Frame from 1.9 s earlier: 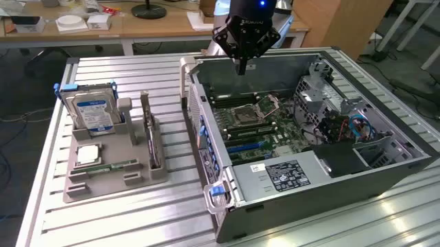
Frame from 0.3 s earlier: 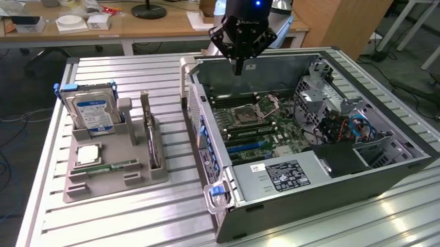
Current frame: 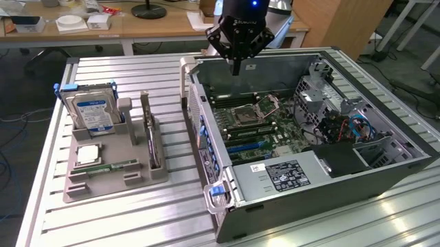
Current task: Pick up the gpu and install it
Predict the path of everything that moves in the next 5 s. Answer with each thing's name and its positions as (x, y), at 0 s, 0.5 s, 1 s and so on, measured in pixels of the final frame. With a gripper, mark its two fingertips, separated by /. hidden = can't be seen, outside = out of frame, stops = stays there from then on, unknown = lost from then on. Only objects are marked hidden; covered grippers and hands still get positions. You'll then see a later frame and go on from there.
gripper: (233, 74)/(233, 74) (229, 75)/(229, 75) (225, 75)/(225, 75) (220, 76)/(220, 76) (216, 76)/(216, 76) (212, 77)/(212, 77) (208, 78)/(208, 78) (204, 78)/(204, 78) (200, 79)/(200, 79) (196, 79)/(196, 80) (191, 80)/(191, 80)

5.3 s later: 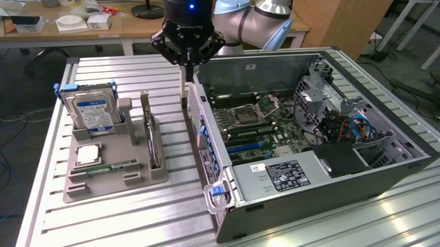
gripper: (188, 81)/(188, 81) (184, 81)/(184, 81) (180, 82)/(180, 82) (175, 83)/(175, 83) (171, 84)/(171, 84) (167, 85)/(167, 85) (162, 85)/(162, 85) (158, 86)/(158, 86) (153, 87)/(153, 87) (148, 88)/(148, 88) (143, 89)/(143, 89)

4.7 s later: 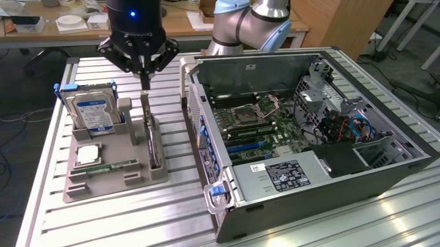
gripper: (146, 89)/(146, 89) (142, 90)/(141, 90) (138, 91)/(138, 91) (138, 91)/(138, 91) (138, 91)/(138, 91) (139, 91)/(138, 91) (144, 90)/(133, 91) (149, 90)/(127, 90) (149, 90)/(126, 91) (149, 90)/(126, 92) (150, 93)/(126, 95)

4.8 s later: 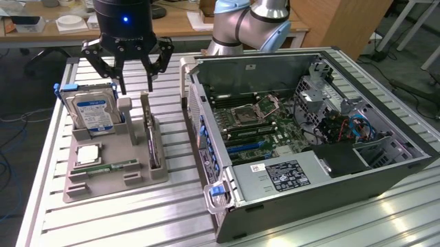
gripper: (149, 91)/(126, 94) (150, 95)/(127, 98) (150, 98)/(128, 101) (151, 102)/(128, 105) (151, 106)/(129, 109) (152, 109)/(130, 113) (153, 112)/(132, 116) (154, 115)/(132, 118) (154, 118)/(133, 121) (155, 121)/(134, 124) (155, 123)/(135, 127)

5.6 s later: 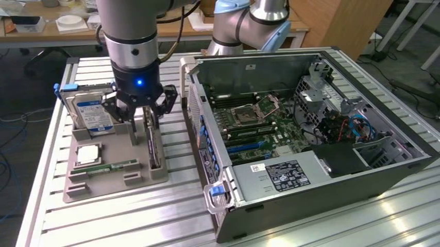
gripper: (156, 127)/(136, 130) (157, 129)/(137, 133) (157, 132)/(138, 135) (158, 134)/(139, 137) (158, 134)/(139, 137) (159, 136)/(139, 138) (159, 138)/(140, 141) (160, 140)/(141, 143) stops

